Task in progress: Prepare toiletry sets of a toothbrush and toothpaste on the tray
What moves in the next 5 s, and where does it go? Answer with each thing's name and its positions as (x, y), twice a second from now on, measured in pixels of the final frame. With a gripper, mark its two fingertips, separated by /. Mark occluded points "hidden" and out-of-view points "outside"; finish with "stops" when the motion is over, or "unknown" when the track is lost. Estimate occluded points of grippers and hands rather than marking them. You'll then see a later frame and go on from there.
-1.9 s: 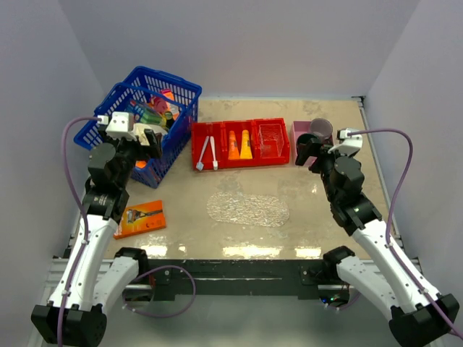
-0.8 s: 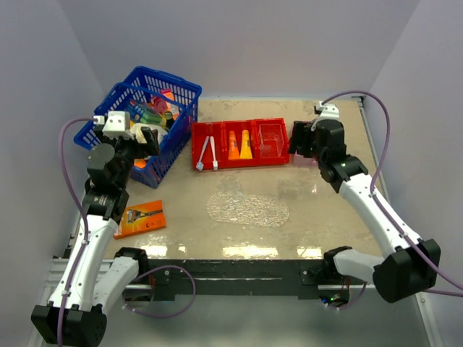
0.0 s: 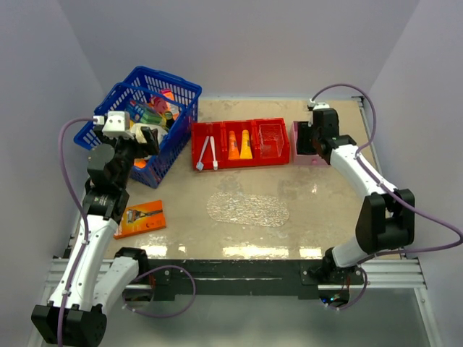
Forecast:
dark green mug: (307, 146) (307, 146) (307, 146) (307, 146) (307, 146) (307, 146) (307, 146) (307, 145) (307, 143) (299, 141) (278, 166)
robot's right gripper: (301, 145)/(315, 145) (299, 147)/(311, 145) (298, 147)/(309, 144) (299, 150)/(307, 147) (300, 148)/(306, 146) (298, 147)/(302, 146) (299, 145)/(299, 145) (300, 142)/(300, 142) (301, 138)/(301, 138) (293, 132)/(293, 132) (276, 156)/(276, 156)

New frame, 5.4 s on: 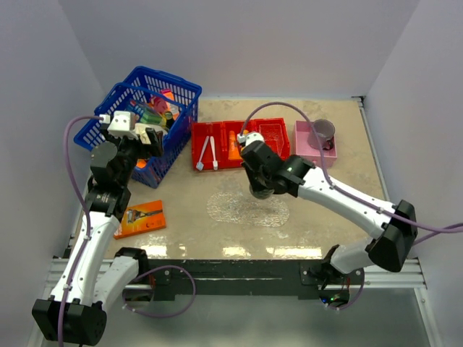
dark green mug: (262, 187) (244, 201) (245, 201) (245, 200) (245, 200) (245, 200) (245, 200) (245, 200) (245, 200) (245, 200) (239, 199)
robot's right gripper: (254, 180)/(254, 180) (234, 196)/(234, 196) (233, 196)/(233, 196) (233, 197)/(233, 197) (231, 198)/(233, 197) (225, 199)/(235, 193) (249, 177)/(261, 171) (245, 184)/(254, 177) (240, 187)/(247, 181) (239, 186)/(243, 182) (241, 186)/(243, 184)

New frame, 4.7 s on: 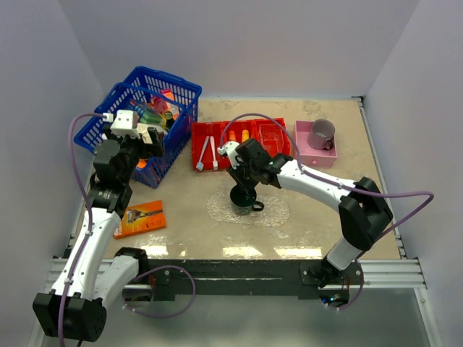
dark green mug: (245, 200) (236, 198) (232, 198) (228, 198) (226, 200) (224, 200) (223, 201) stops
robot's right gripper: (239, 186)/(243, 182) (242, 187)/(243, 186) (242, 192)/(242, 192) (240, 192)/(241, 191) (238, 193)/(239, 193) (236, 193)/(237, 193) (235, 195)/(236, 195) (234, 196)/(235, 196) (233, 197)/(234, 197) (230, 196)/(235, 195) (226, 196)/(240, 193)

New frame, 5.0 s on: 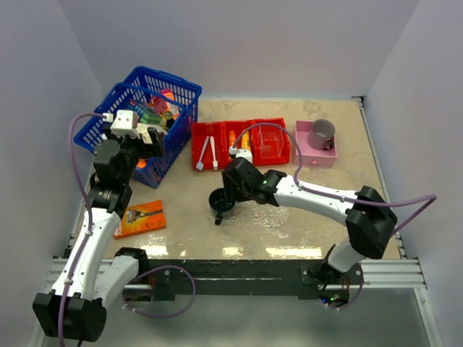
clear textured toothbrush holder: (271, 140) (271, 140) (271, 140) (271, 140) (271, 140) (271, 140) (271, 140) (271, 140) (271, 136) (269, 130) (263, 132)
robot's left gripper: (134, 130)/(162, 132) (134, 130)/(162, 132) (134, 130)/(162, 132) (134, 130)/(162, 133) (135, 131)/(163, 133) (135, 131)/(163, 133) (135, 131)/(163, 133) (135, 131)/(163, 133) (135, 131)/(163, 133) (135, 131)/(163, 133) (150, 129)/(174, 132)
robot's right gripper: (226, 196)/(241, 193) (234, 178)/(250, 175) (269, 138)/(282, 137) (265, 136)/(272, 134) (261, 139)/(267, 138) (262, 140)/(266, 139) (261, 142)/(263, 142) (263, 143)/(263, 143) (263, 140)/(263, 140) (269, 122)/(269, 122) (265, 135)/(265, 135)

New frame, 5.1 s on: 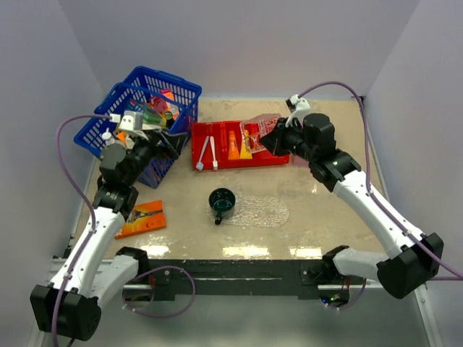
clear textured toothbrush holder: (261, 133) (254, 142) (250, 148) (246, 148) (242, 149) (245, 154) (248, 159) (253, 163) (256, 165) (258, 165) (262, 162)
robot's left gripper: (166, 129)/(186, 133) (219, 145)/(231, 149) (231, 145)/(239, 147) (234, 154)/(237, 156) (233, 154)/(233, 155) (233, 156)/(233, 156) (237, 161)/(237, 161) (248, 166)/(248, 166) (250, 167)/(250, 168) (252, 168)/(252, 168) (252, 163)/(256, 165)
robot's right gripper: (261, 139)/(261, 139) (256, 148)/(256, 148) (254, 155)/(254, 155) (252, 156)/(252, 156) (251, 157)/(251, 157) (252, 158)/(253, 158) (264, 150)/(275, 146) (271, 154)/(281, 152) (263, 160)/(271, 159) (267, 157)/(270, 157) (269, 159)/(272, 159)

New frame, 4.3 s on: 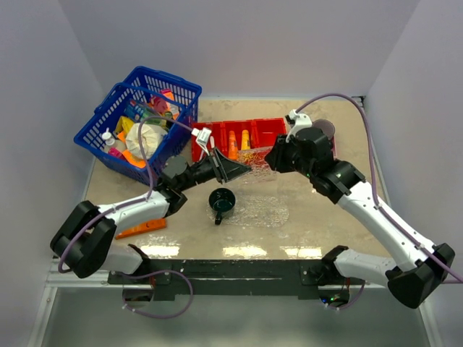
clear textured toothbrush holder: (257, 166) (261, 163) (265, 160) (269, 175) (265, 195) (260, 203) (258, 204) (257, 205) stops
robot's left gripper: (251, 168)/(251, 168) (253, 166)/(254, 166) (244, 163)/(255, 169) (185, 122)/(209, 132) (174, 129)/(200, 137) (176, 130)/(201, 138) (177, 132)/(202, 140) stops
robot's right gripper: (266, 157)/(271, 157) (269, 158)/(272, 157) (272, 155)/(275, 155) (279, 166)/(282, 166) (276, 194)/(278, 194) (266, 198)/(268, 199) (266, 199)/(268, 200) (263, 199)/(265, 200) (261, 201)/(264, 201) stops

